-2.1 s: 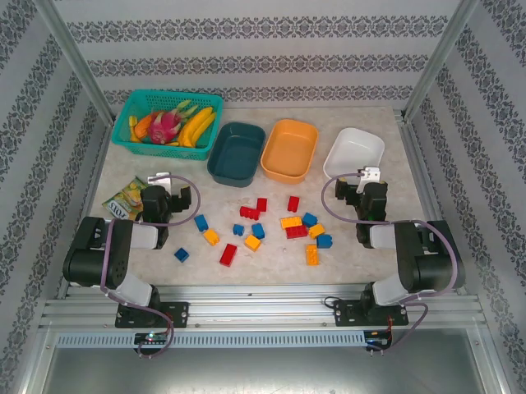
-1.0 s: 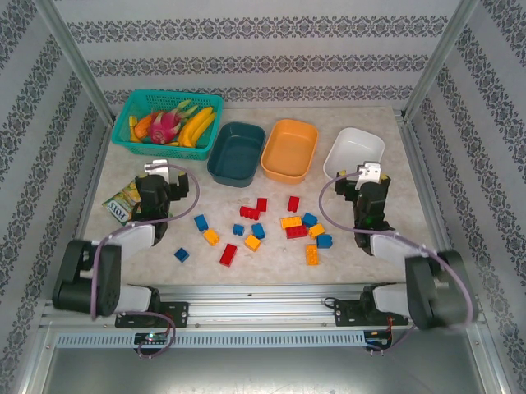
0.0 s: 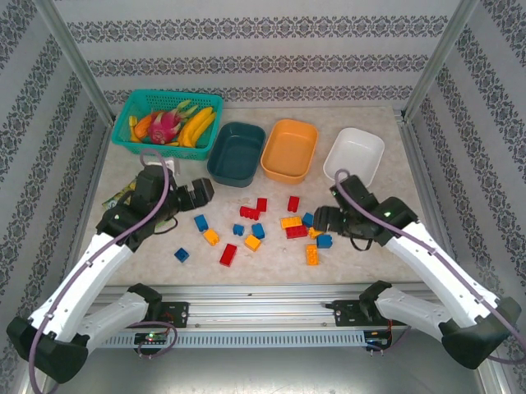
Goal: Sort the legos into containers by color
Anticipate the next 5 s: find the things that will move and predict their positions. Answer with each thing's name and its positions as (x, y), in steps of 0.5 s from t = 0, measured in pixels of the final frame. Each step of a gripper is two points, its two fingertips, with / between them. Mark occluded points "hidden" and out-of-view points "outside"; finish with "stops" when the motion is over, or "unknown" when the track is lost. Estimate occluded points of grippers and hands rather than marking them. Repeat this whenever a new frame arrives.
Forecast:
blue square lego brick: (324, 241) (324, 241) (324, 241) (325, 239) (326, 236) hidden (348, 170) stops
robot's left gripper: (179, 193)/(208, 186) (199, 222)/(225, 222) (202, 224)/(227, 224) (203, 225)/(228, 224) (207, 218)/(232, 217) (239, 181)/(263, 177) (264, 166)/(288, 161) (266, 169)/(289, 165) (254, 168)/(279, 164) (231, 211)/(256, 213) (227, 249)/(249, 255)
robot's right gripper: (321, 221)/(349, 226) (320, 242)/(342, 246) (317, 242)/(336, 244) (317, 239)/(331, 240) (324, 233)/(336, 234) (341, 178)/(353, 182) (345, 166)/(355, 171) (341, 164)/(356, 171) (335, 133)/(352, 140) (317, 221)/(337, 223) (308, 259)/(328, 259)

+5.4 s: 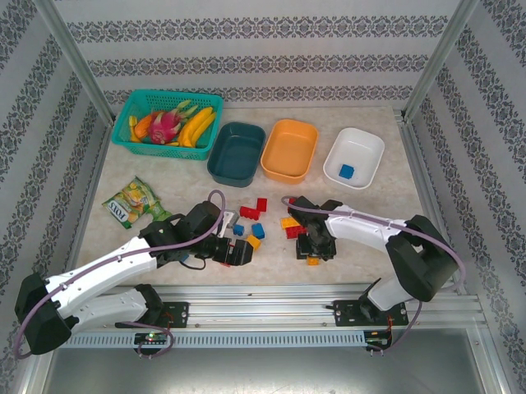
long orange lego brick: (312, 254) (311, 246) (291, 178) (289, 169) (287, 160) (288, 161) (288, 161) (288, 161) (288, 161) (288, 161) hidden
long red lego brick: (228, 254) (228, 254) (228, 254) (228, 254) (228, 254) (228, 254) (228, 254) (228, 254) (228, 254) (229, 253) (234, 188)
robot's left gripper: (228, 249)/(251, 255) (227, 247)/(251, 252) (233, 198)/(257, 192) (222, 182)/(245, 172) (229, 177)/(250, 167) (228, 177)/(250, 167) (213, 206)/(235, 199) (210, 259)/(233, 260) (219, 257)/(237, 261) (225, 253)/(234, 256) (228, 190)/(237, 190)
robot's right gripper: (304, 257)/(320, 257) (306, 248)/(315, 248) (285, 179)/(294, 179) (271, 165)/(280, 166) (282, 162)/(290, 163) (280, 156)/(294, 159) (272, 168)/(288, 168) (283, 261)/(299, 256) (279, 260)/(295, 256) (279, 258)/(295, 255) (271, 190)/(287, 192)

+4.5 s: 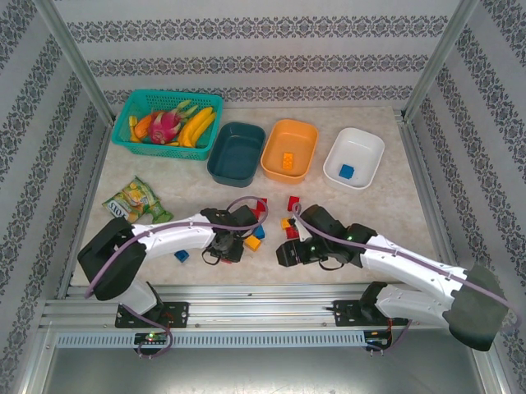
long red lego brick: (229, 253) (234, 188) (237, 161) stops
small orange lego brick: hidden (316, 229) (316, 229) (316, 229) (316, 229) (316, 229) (316, 229) (316, 229) (309, 215) (297, 193) (284, 170)
robot's left gripper: (225, 253)/(234, 256) (228, 189)/(237, 189) (234, 158)/(241, 157) (230, 164)/(241, 162) (229, 153)/(246, 151) (216, 157)/(235, 152) (222, 227)/(239, 225) (223, 225)/(240, 224) (225, 225)/(241, 223) (233, 198)/(250, 195) (229, 166)/(245, 159)
robot's right gripper: (279, 258)/(295, 254) (271, 189)/(286, 191) (270, 154)/(284, 162) (273, 158)/(287, 168) (285, 161)/(301, 170) (316, 191)/(332, 199) (316, 224)/(330, 235) (309, 224)/(322, 235) (311, 225)/(320, 231) (301, 198)/(310, 202) (275, 160)/(283, 162)

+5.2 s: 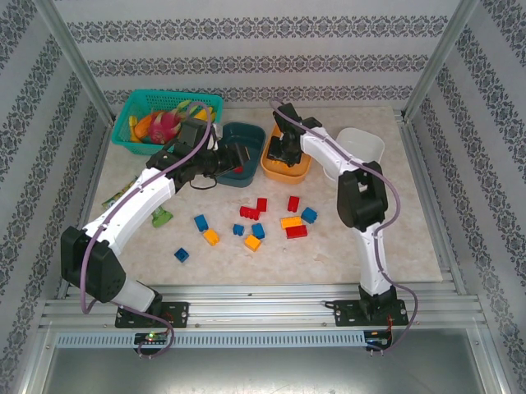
blue square lego brick: (309, 215) (309, 215) (309, 215) (309, 215) (310, 214) (311, 213) hidden (355, 159) stops
robot's left gripper: (230, 165)/(246, 157) (230, 164)/(246, 157) (237, 182)/(254, 177) (242, 222)/(259, 221) (242, 221)/(259, 220) (244, 217)/(261, 216) (281, 173)/(297, 170) (295, 171)/(311, 168) (292, 170)/(308, 166) (246, 180)/(263, 174) (234, 210)/(246, 199)
robot's right gripper: (273, 158)/(281, 160) (270, 164)/(283, 168) (295, 169)/(314, 176) (303, 214)/(324, 222) (301, 211)/(318, 219) (309, 208)/(319, 213) (347, 161)/(358, 167) (353, 155)/(362, 161) (348, 152)/(362, 161) (317, 140)/(333, 146) (279, 224)/(294, 223)

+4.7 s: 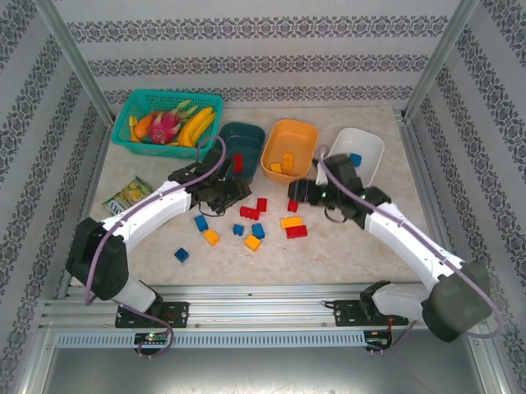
long red lego brick: (250, 213) (250, 213) (251, 213) (251, 213) (245, 174) (245, 156) (248, 162) stops
robot's left gripper: (232, 204)/(247, 195) (237, 213)/(247, 201) (241, 215)/(247, 205) (243, 212)/(246, 207) (235, 174)/(240, 169) (241, 150)/(246, 149) (241, 157)/(251, 155) (226, 141)/(243, 137) (159, 223)/(179, 210) (150, 259)/(170, 244) (151, 262)/(170, 247)
robot's right gripper: (291, 189)/(307, 192) (277, 224)/(293, 222) (279, 223)/(295, 221) (279, 224)/(295, 222) (271, 197)/(288, 196) (268, 167)/(284, 169) (269, 171)/(286, 174) (265, 183)/(283, 183) (209, 221)/(228, 214) (192, 225)/(212, 217) (201, 223)/(210, 220)

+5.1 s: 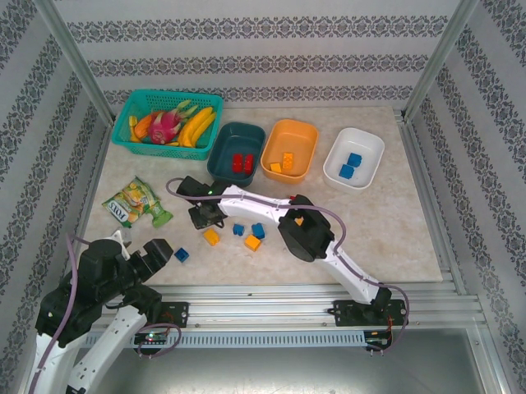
small red lego brick: hidden (261, 204) (261, 204) (261, 204) (261, 204) (261, 204) (261, 204) (261, 204) (261, 204) (249, 185) (230, 156)
robot's left gripper: (152, 262)/(171, 247) (200, 206)/(218, 192) (270, 184)/(291, 177) (290, 176)/(311, 169) (293, 174)/(314, 168) (277, 180)/(299, 175) (249, 197)/(273, 197) (252, 202)/(269, 206) (257, 201)/(267, 203) (252, 176)/(261, 177) (223, 156)/(232, 157)
robot's right gripper: (202, 221)/(210, 218) (267, 166)/(276, 166) (347, 166)/(356, 169) (350, 171)/(358, 175) (351, 171)/(364, 177) (339, 147)/(355, 154) (295, 218)/(313, 219) (292, 228)/(308, 230) (292, 228)/(308, 230) (283, 218)/(299, 220) (257, 191)/(273, 195)

